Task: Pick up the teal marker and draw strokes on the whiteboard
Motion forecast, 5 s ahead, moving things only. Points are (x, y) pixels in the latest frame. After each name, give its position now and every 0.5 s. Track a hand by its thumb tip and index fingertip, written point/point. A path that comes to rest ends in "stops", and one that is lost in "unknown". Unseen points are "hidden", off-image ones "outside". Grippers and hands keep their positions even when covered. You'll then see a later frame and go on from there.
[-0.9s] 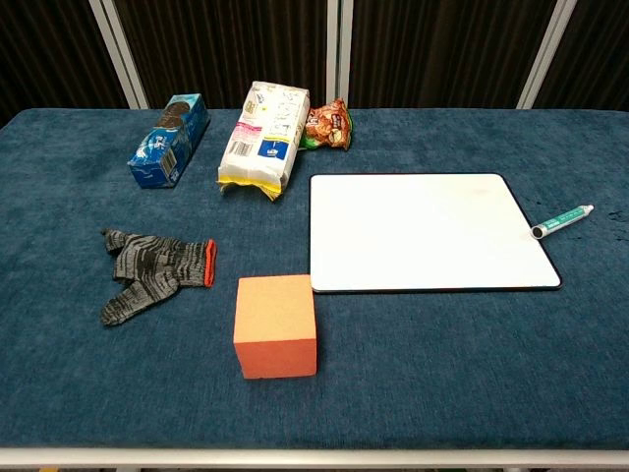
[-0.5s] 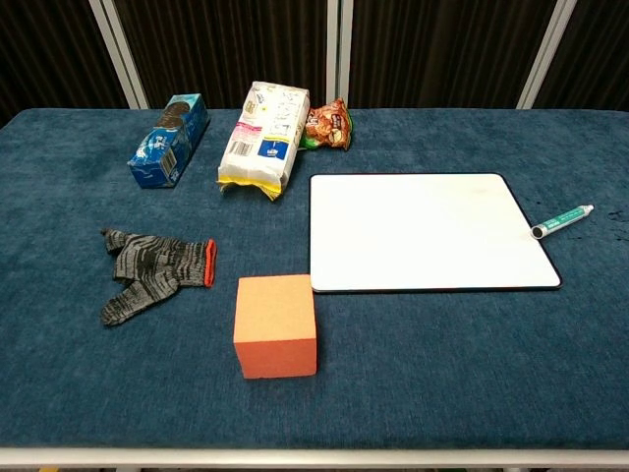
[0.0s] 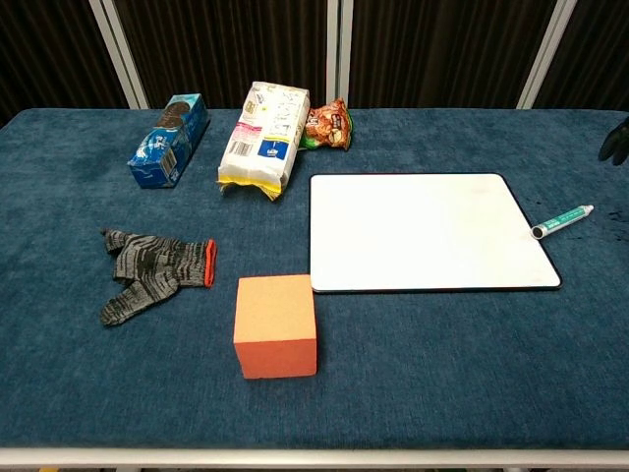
teal and white marker: (562, 222) (562, 222) (562, 222) (560, 222) (543, 187) (448, 136) (406, 161) (392, 175) (417, 172) (428, 178) (418, 184)
right robot hand: (627, 187)/(601, 159) (573, 235)/(547, 206) (564, 235)/(545, 213) (554, 230)/(544, 218) (538, 196)/(533, 182) (449, 127)/(455, 113) (407, 150)/(413, 137) (392, 164)/(398, 152) (417, 162)/(423, 148) (426, 166)/(432, 153) (417, 173)/(422, 159)

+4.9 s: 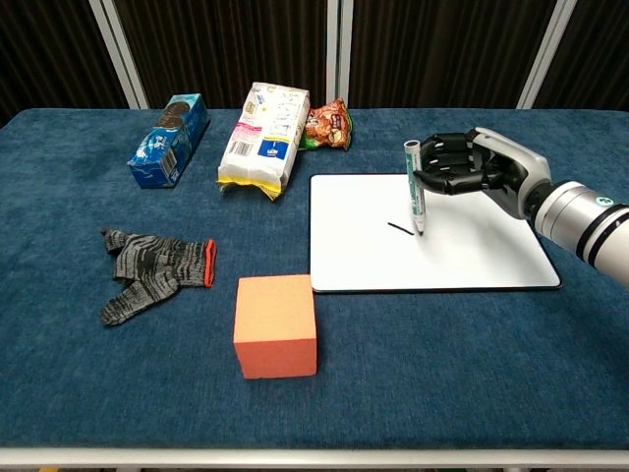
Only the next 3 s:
teal and white marker: (416, 186) (428, 179) (418, 184) (404, 203) (424, 201) (482, 182) (574, 194)
right robot hand: (415, 174)/(420, 160) (425, 168)/(430, 155) (414, 174)/(419, 161) (399, 195)/(401, 181) (419, 196)/(415, 186) (479, 185)/(473, 174) (568, 204)/(558, 192)

